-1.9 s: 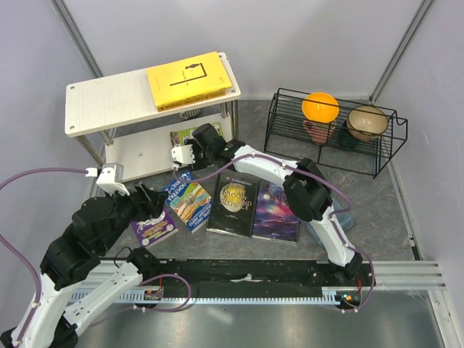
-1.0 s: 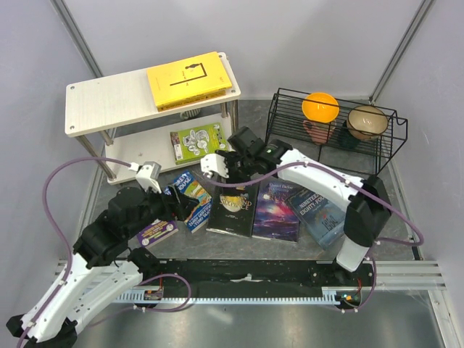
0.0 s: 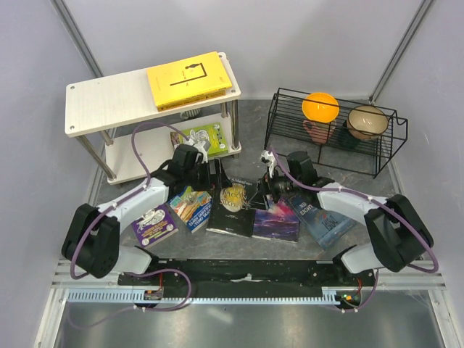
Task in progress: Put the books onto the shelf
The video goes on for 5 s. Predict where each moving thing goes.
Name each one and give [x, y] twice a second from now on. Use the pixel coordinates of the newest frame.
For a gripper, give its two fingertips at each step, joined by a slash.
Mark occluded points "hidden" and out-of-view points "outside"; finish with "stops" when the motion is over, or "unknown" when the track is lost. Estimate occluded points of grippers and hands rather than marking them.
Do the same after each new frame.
black book with moon cover: [233, 205] [233, 205] [235, 205] [236, 208] [234, 207] [235, 192] [238, 179] [242, 180] [243, 196] [241, 197] [239, 196]
robot's left gripper: [213, 187]/[231, 185] [214, 192]/[231, 191] [223, 193]/[228, 193] [224, 193]/[224, 193] [217, 194]/[217, 194] [213, 179]/[213, 179] [213, 165]/[213, 165] [180, 165]/[196, 189] [196, 180]/[201, 207] [225, 188]/[222, 211] [234, 190]/[233, 193]
robot's right gripper: [247, 205]/[255, 193] [245, 201]/[249, 198] [241, 202]/[244, 200] [237, 205]/[241, 194] [254, 186]/[260, 165] [248, 178]/[257, 170] [245, 163]/[245, 164] [255, 170]/[255, 169] [251, 184]/[251, 183] [243, 180]/[242, 180] [244, 180]/[243, 181]

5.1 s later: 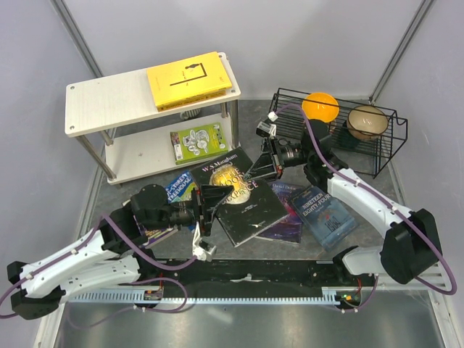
black book with moon cover: [239, 196] [227, 181] [221, 144] [202, 74] [192, 65] [192, 70] [192, 75] [193, 80] [194, 81] [197, 79] [197, 78]
robot's left gripper: [234, 190]/[233, 193] [220, 174]/[220, 178] [213, 139]/[215, 144] [194, 78]/[197, 83] [186, 67]/[188, 72] [184, 61]/[190, 72] [179, 63]/[189, 81] [179, 76]/[191, 95] [181, 86]/[195, 104] [185, 84]/[200, 101] [185, 87]/[202, 102]
robot's right gripper: [244, 180]/[244, 181] [259, 152]/[253, 150] [297, 114]/[295, 108] [304, 108]/[317, 98] [303, 119]/[317, 111] [302, 125]/[316, 116] [301, 125]/[315, 117] [298, 126]/[311, 118] [280, 133]/[291, 124] [278, 131]/[290, 122] [261, 113]/[273, 103]

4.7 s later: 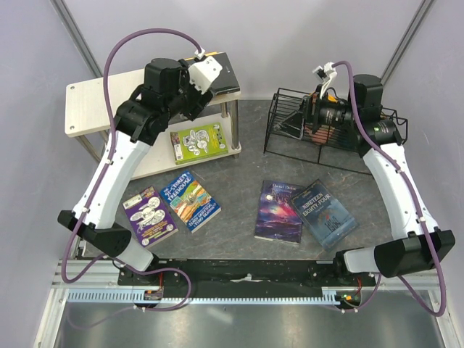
black book with moon cover: [197, 78] [196, 78] [195, 78] [194, 78] [190, 78] [187, 77] stops
robot's left gripper: [185, 85]/[201, 101] [182, 87]/[200, 102] [156, 105]/[180, 118] [145, 122]/[170, 133] [131, 132]/[158, 139] [127, 135]/[155, 140] [132, 127]/[160, 131] [145, 104]/[168, 107] [148, 100]/[165, 102] [150, 99]/[164, 101] [152, 98]/[166, 100]
robot's right gripper: [276, 126]/[288, 116] [244, 96]/[256, 85] [231, 92]/[242, 83] [228, 90]/[237, 83] [225, 88]/[233, 82] [222, 85]/[230, 79] stops

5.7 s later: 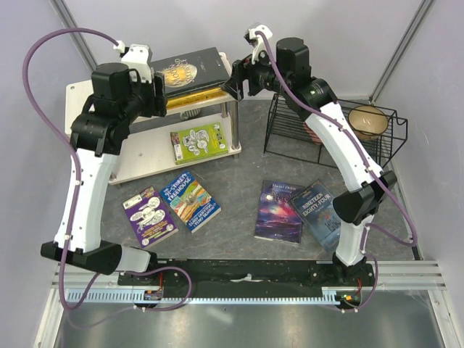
dark blue Nineteen Eighty-Four book: [323, 215] [323, 215] [323, 215] [323, 215] [323, 215] [321, 215] [310, 216] [300, 216] [278, 213] [266, 212] [259, 208]
robot's left gripper: [146, 96]/[166, 98] [147, 130]/[173, 136] [214, 196]/[229, 201] [275, 214]/[290, 212] [287, 213]/[304, 204] [294, 209]/[309, 197] [300, 204]/[301, 204] [290, 200]/[292, 202] [271, 198]/[272, 201] [258, 195]/[260, 200] [222, 186]/[231, 214]
robot's right gripper: [224, 85]/[240, 73] [253, 118]/[270, 99] [304, 186]/[317, 169] [328, 212]/[340, 199] [325, 210]/[332, 203] [326, 208]/[331, 203] [327, 209]/[331, 204] [331, 189]/[334, 169] [293, 195]/[289, 173] [274, 201]/[273, 198] [273, 197]/[272, 194]

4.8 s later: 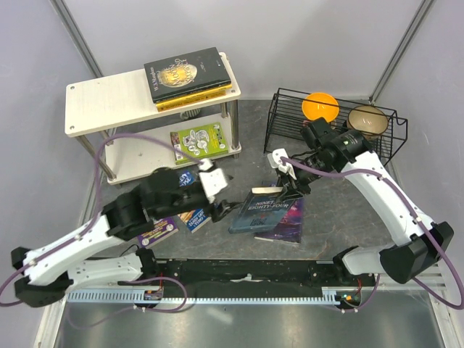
dark blue Nineteen Eighty-Four book: [262, 211] [255, 205] [233, 194] [205, 173] [185, 142] [194, 135] [197, 140] stops
robot's left gripper: [234, 179]/[243, 202] [232, 194]/[238, 221] [237, 198]/[238, 201] [192, 178]/[194, 181] [180, 143]/[182, 146] [191, 136]/[192, 139] [194, 144]/[196, 147] [192, 143]/[199, 155] [191, 147]/[200, 162] [191, 153]/[198, 163] [191, 149]/[198, 159]
robot's right gripper: [275, 199]/[274, 196] [270, 193]/[268, 190] [266, 189]/[264, 186] [268, 169]/[269, 148] [267, 168]/[272, 148] [274, 168]/[279, 149] [276, 168]/[282, 149] [278, 167]/[284, 148] stops

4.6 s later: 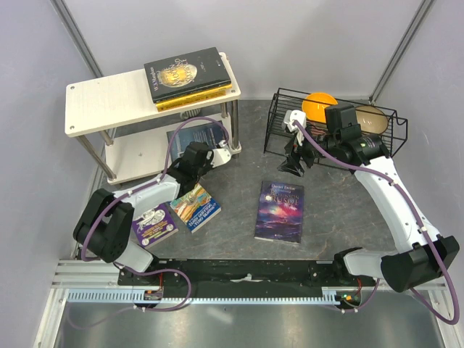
robot's left gripper: [191, 153]/[198, 163] [191, 149]/[198, 159] [189, 149]/[198, 160] [190, 149]/[196, 158] [189, 147]/[195, 155] [187, 150]/[197, 161] [187, 157]/[203, 168] [197, 186]/[215, 190] [240, 217]/[256, 217] [254, 216]/[273, 216] [264, 214]/[282, 212]
robot's right gripper: [279, 167]/[285, 148] [280, 167]/[286, 148] [280, 167]/[287, 149] [280, 167]/[287, 149] [281, 167]/[288, 148] [281, 169]/[287, 150] [273, 193]/[277, 176] [260, 201]/[265, 187] [279, 196]/[293, 194] [291, 200]/[308, 203] [291, 196]/[303, 200]

